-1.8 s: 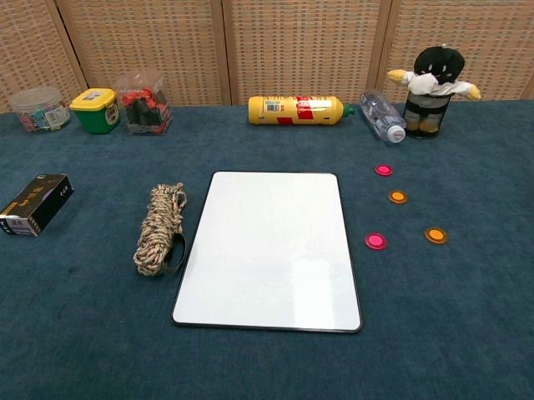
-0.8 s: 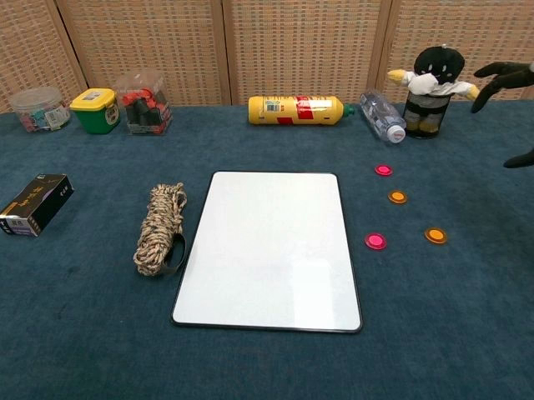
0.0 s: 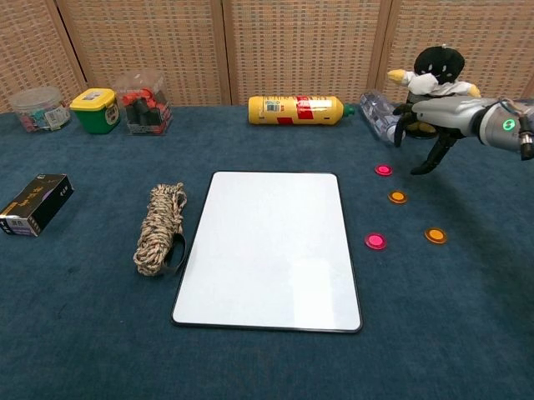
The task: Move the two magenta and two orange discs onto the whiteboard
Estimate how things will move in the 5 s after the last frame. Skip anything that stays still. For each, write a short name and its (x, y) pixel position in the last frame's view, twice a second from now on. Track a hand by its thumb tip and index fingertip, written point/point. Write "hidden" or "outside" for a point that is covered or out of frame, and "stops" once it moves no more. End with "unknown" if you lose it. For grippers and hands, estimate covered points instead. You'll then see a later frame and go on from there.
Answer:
magenta disc: (384, 170) (384, 170) (384, 170) (387, 171) (389, 167) (360, 173) (305, 199) (279, 220) stops
robot hand: (411, 173)/(397, 146) (391, 175)/(381, 154) (380, 178)/(373, 162) (383, 180)/(380, 166) (386, 175)/(384, 162) (357, 182)/(354, 167) (303, 210)/(297, 193) (291, 235)/(251, 169) (344, 231)/(309, 184) (383, 242)/(359, 210) (389, 251)/(373, 226)

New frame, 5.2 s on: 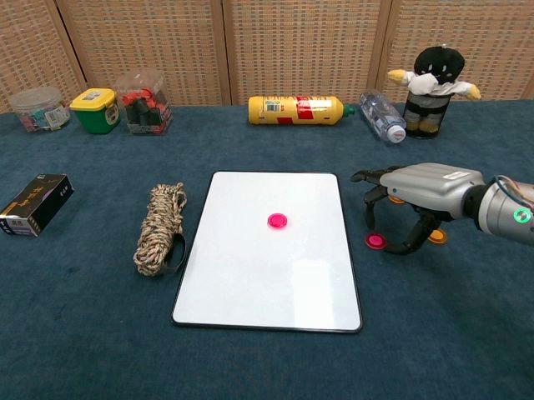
magenta disc: (375, 241) (376, 241) (376, 242) (372, 238) (345, 216) (306, 218) (310, 223) stops
robot hand: (385, 249)/(370, 228) (381, 252)/(369, 233) (380, 255)/(368, 235) (373, 250)/(364, 232) (346, 227)/(337, 210) (306, 229)/(300, 213) (316, 231)/(298, 205) (355, 190)/(341, 164) (393, 201)/(385, 182) (401, 205)/(393, 187) (400, 207)/(394, 191)

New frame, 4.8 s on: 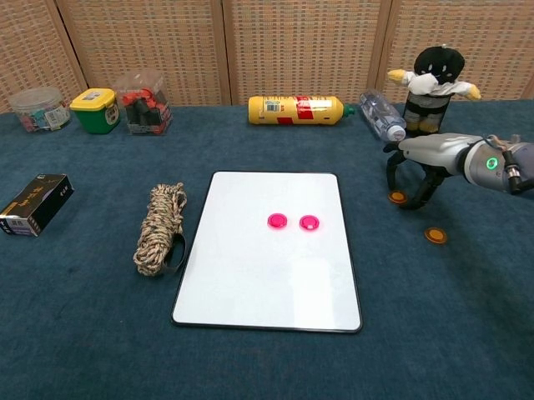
orange disc: (397, 197) (400, 199) (374, 201) (341, 207) (298, 223) (277, 231) (273, 242) stops
robot hand: (400, 207)/(392, 189) (400, 208)/(398, 193) (375, 211)/(371, 194) (343, 217)/(339, 200) (299, 235)/(296, 216) (278, 243)/(276, 224) (302, 235)/(279, 189) (377, 232)/(359, 199) (426, 239)/(413, 215) (438, 246)/(425, 222) (435, 248)/(423, 225)

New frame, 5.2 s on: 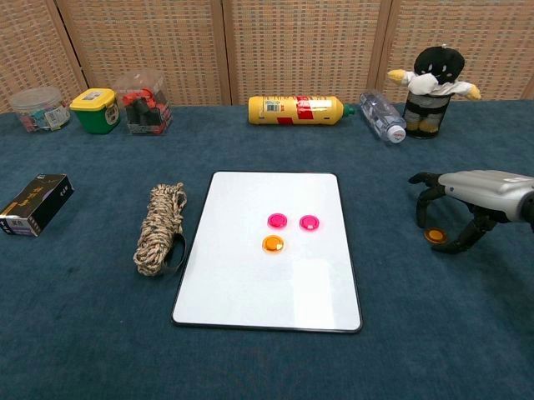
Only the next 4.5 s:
orange disc: (436, 235) (438, 238) (433, 230) (374, 215) (331, 228) (321, 238) (321, 244) (317, 244) stops
robot hand: (432, 248)/(421, 227) (434, 249)/(430, 230) (429, 242)/(426, 224) (370, 227)/(365, 209) (326, 240)/(324, 223) (316, 251)/(314, 233) (316, 257)/(314, 238) (314, 256)/(309, 238) (311, 243)/(290, 202) (372, 188)/(340, 114)

